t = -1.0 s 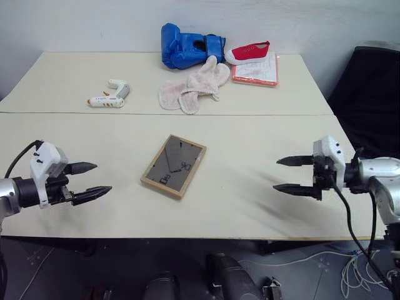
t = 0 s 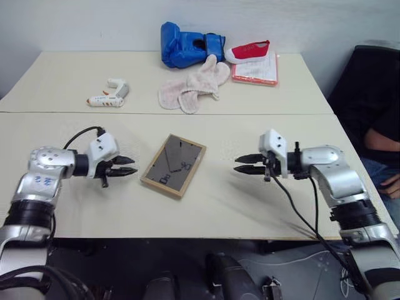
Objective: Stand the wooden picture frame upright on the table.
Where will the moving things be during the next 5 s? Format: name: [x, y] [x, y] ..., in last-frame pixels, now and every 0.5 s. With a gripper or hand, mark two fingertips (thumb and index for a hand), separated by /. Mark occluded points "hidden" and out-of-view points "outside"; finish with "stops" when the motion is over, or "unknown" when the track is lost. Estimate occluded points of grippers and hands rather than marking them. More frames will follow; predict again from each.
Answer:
wooden picture frame: [174, 166] [188, 171] [189, 172] [190, 170] [192, 167] [192, 155] [194, 150] [190, 148] [189, 147] [188, 143] [181, 150]
left gripper: [135, 161]/[138, 170] [164, 179]/[164, 181] [159, 188]/[156, 186] [172, 189]/[172, 185] [185, 189]/[189, 183] [186, 177]/[190, 174] [187, 173]/[190, 170] [184, 171]/[187, 168] [183, 170]/[186, 167] [182, 169]/[185, 166] [163, 163]/[169, 165]
right gripper: [234, 160]/[234, 169] [214, 166]/[214, 167] [214, 170]/[214, 172] [213, 174]/[213, 176] [214, 175]/[214, 178] [220, 150]/[216, 169] [203, 133]/[194, 160] [216, 131]/[213, 159] [227, 124]/[228, 149] [202, 126]/[205, 133] [196, 134]/[198, 139]
hand on the left: [381, 184]/[378, 192] [382, 186]/[380, 193] [381, 186]/[379, 193] [382, 187]/[382, 195] [380, 186]/[382, 195] [379, 185]/[381, 195] [379, 186]/[382, 196] [387, 186]/[389, 199] [379, 182]/[383, 194] [374, 181]/[378, 191] [372, 177]/[377, 187]

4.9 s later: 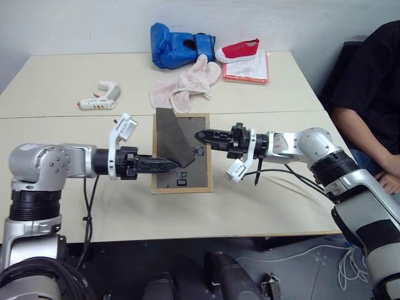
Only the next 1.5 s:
wooden picture frame: [182, 153] [178, 139] [188, 141] [193, 144]
left gripper: [175, 167]/[179, 165] [115, 144]/[127, 165] [113, 141]/[130, 163] [121, 141]/[136, 163]
right gripper: [195, 135]/[198, 139] [199, 128]/[198, 142] [196, 156]/[194, 162] [200, 159]/[195, 176]
hand on the left: [374, 178]/[379, 187] [365, 177]/[370, 186] [373, 183]/[377, 193] [373, 183]/[377, 193]

